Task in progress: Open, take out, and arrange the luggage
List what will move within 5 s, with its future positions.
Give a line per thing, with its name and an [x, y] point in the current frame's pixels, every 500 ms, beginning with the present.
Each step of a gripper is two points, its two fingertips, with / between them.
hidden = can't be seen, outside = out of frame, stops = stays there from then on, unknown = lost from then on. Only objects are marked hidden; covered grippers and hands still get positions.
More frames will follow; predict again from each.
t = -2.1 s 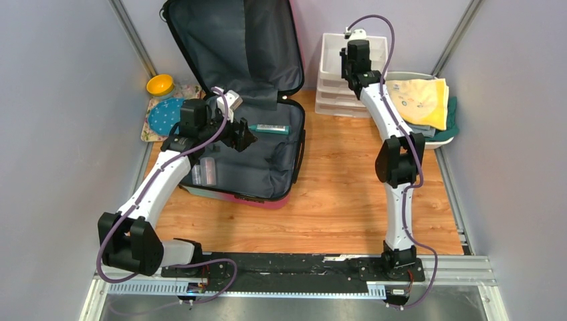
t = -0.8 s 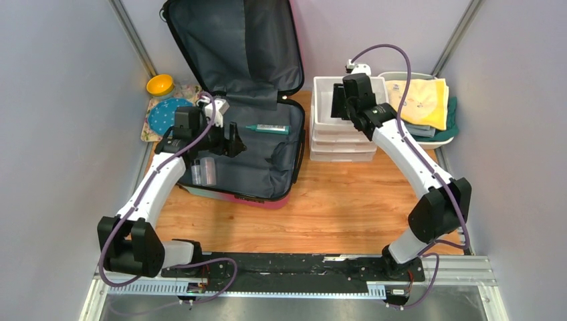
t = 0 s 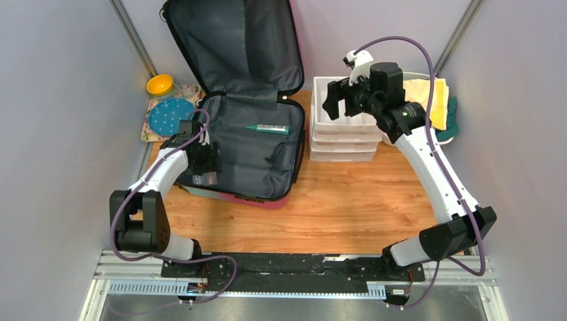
clear bottle with pink cap: [209, 171] [211, 171] [224, 161] [244, 146] [258, 146] [261, 145] [263, 143] [284, 128] [350, 84] [373, 85] [374, 87]
robot's left gripper: [203, 173]/[220, 170] [205, 176]/[223, 173] [220, 164]/[230, 165] [247, 138]/[254, 147] [260, 140]/[264, 152] [260, 139]/[265, 151] [261, 139]/[266, 150] [259, 137]/[267, 152] [256, 143]/[265, 158] stops
robot's right gripper: [324, 106]/[348, 96] [323, 107]/[345, 96] [313, 113]/[331, 105] [287, 116]/[299, 110] [257, 139]/[271, 126] [254, 138]/[269, 125] [257, 140]/[266, 132] [278, 116]/[288, 109] [352, 69]/[366, 64] [375, 68]/[389, 66] [372, 71]/[385, 69]

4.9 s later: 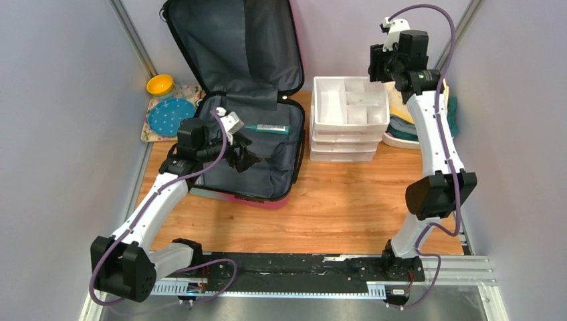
clear bottle with black cap: [197, 172] [197, 172] [197, 172] [197, 172] [214, 160] [236, 145] [258, 130] [267, 121] [267, 118] [267, 117] [271, 116]
robot's left gripper: [252, 142]/[263, 157] [239, 136]/[253, 145] [203, 155]/[221, 153] [191, 173]/[204, 170] [195, 178]/[210, 175] [219, 165]/[224, 166] [257, 137]/[261, 143] [268, 124]/[272, 131] [267, 121]/[272, 127] [269, 120]/[273, 126] [266, 117]/[276, 128]
robot's right gripper: [372, 71]/[386, 68] [367, 73]/[388, 69] [362, 70]/[388, 66] [349, 75]/[376, 67] [349, 78]/[376, 70] [341, 82]/[364, 73] [299, 102]/[313, 93] [271, 102]/[283, 98] [260, 108]/[270, 104] [263, 108]/[273, 106] [268, 109]/[273, 107]

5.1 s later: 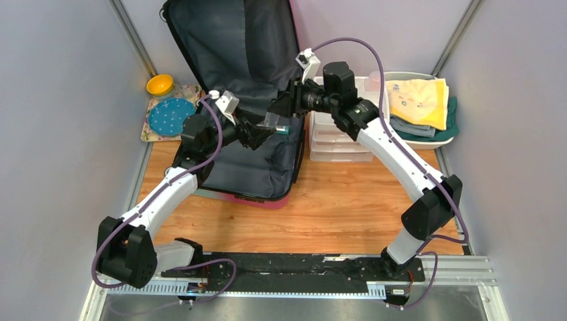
clear bottle with black cap: [272, 116] [340, 80] [356, 75] [354, 78] [353, 82] stops
teal spray bottle: [268, 129] [268, 129] [268, 129] [268, 129] [268, 129] [268, 129] [268, 125] [268, 119] [270, 124] [275, 143] [276, 152]
robot's left gripper: [265, 117]/[276, 128] [262, 129]/[275, 138] [258, 132]/[272, 141] [260, 120]/[270, 136] [261, 120]/[265, 132] [269, 123]/[271, 136] [272, 121]/[274, 133] [277, 126]/[277, 126] [274, 99]/[274, 99] [278, 134]/[278, 134] [281, 153]/[281, 153]
robot's right gripper: [270, 107]/[276, 106] [335, 72]/[344, 69] [355, 63]/[364, 62] [350, 71]/[358, 69] [342, 75]/[360, 72] [344, 66]/[365, 61] [345, 69]/[367, 64] [344, 76]/[365, 71] [334, 87]/[352, 75] [301, 165]/[298, 139] [286, 178]/[274, 159]

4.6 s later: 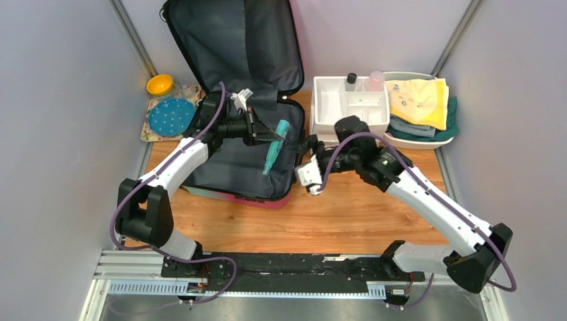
teal spray bottle: [276, 146] [277, 154] [278, 161] [304, 119] [339, 81] [373, 62] [376, 74] [376, 78] [374, 82] [372, 86] [371, 87]
robot's left gripper: [279, 137]/[279, 137] [282, 154]/[282, 154] [284, 155]/[284, 155] [256, 129]/[261, 118] [241, 119]/[250, 113] [239, 118]/[249, 113] [239, 118]/[249, 114] [236, 121]/[248, 117] [234, 124]/[247, 120] stops
robot's right gripper: [295, 174]/[288, 150] [284, 177]/[271, 159] [276, 173]/[271, 167] [284, 152]/[283, 142] [356, 52]/[365, 47] [369, 56]/[378, 55] [374, 69]/[382, 68] [372, 72]/[381, 72] [365, 83]/[382, 81] [370, 66]/[390, 62] [366, 115]/[384, 112]

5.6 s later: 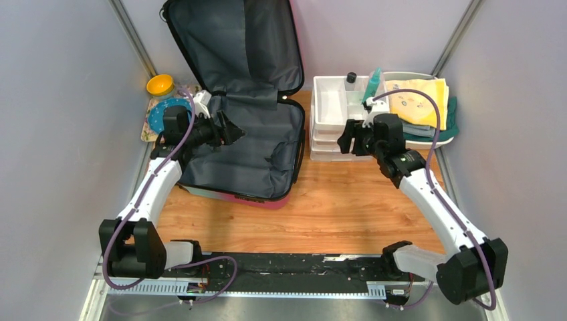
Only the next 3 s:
white plastic drawer organizer: [348, 119] [348, 116] [349, 104] [352, 89] [352, 81] stops
clear bottle with pink cap: [374, 87] [374, 84] [376, 72] [378, 57] [377, 50] stops
clear bottle with black cap: [351, 86] [351, 83] [353, 71] [356, 57] [356, 49] stops
teal spray bottle: [371, 87] [371, 84] [373, 71] [375, 55] [374, 48] stops
robot's left gripper: [231, 132]/[246, 131] [231, 134]/[246, 134] [231, 134]/[246, 134] [231, 137]/[246, 136] [230, 134]/[245, 133] [220, 123]/[238, 122] [220, 155]/[239, 157]
robot's right gripper: [339, 141]/[356, 140] [336, 132]/[352, 134] [338, 115]/[354, 119] [343, 97]/[358, 101] [342, 91]/[358, 92] [349, 78]/[371, 76] [365, 117]/[391, 114]

